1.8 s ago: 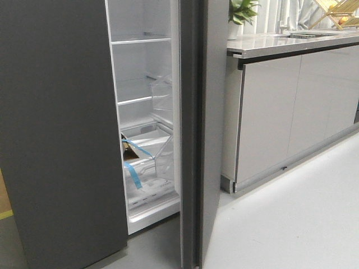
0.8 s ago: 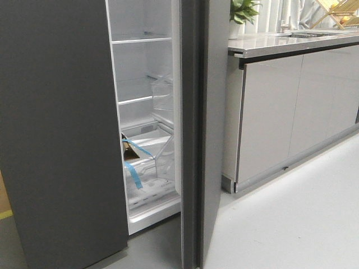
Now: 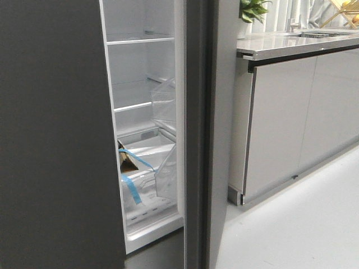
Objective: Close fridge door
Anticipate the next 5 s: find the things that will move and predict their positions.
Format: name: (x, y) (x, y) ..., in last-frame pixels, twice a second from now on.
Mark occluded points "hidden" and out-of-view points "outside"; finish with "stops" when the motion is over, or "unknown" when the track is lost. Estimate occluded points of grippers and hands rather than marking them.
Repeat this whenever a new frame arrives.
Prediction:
dark gray fridge door: (205, 129) (194, 132) (191, 133) (194, 134) (200, 134) (207, 134) (218, 134) (222, 134) (226, 134) stops

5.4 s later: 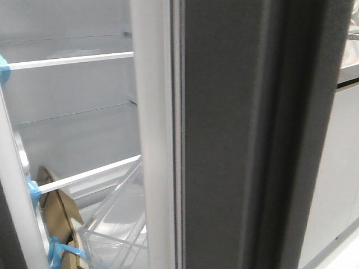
dark gray fridge door: (228, 134) (228, 134) (228, 134) (228, 134) (228, 134) (202, 134) (160, 134) (145, 133) (141, 133) stops

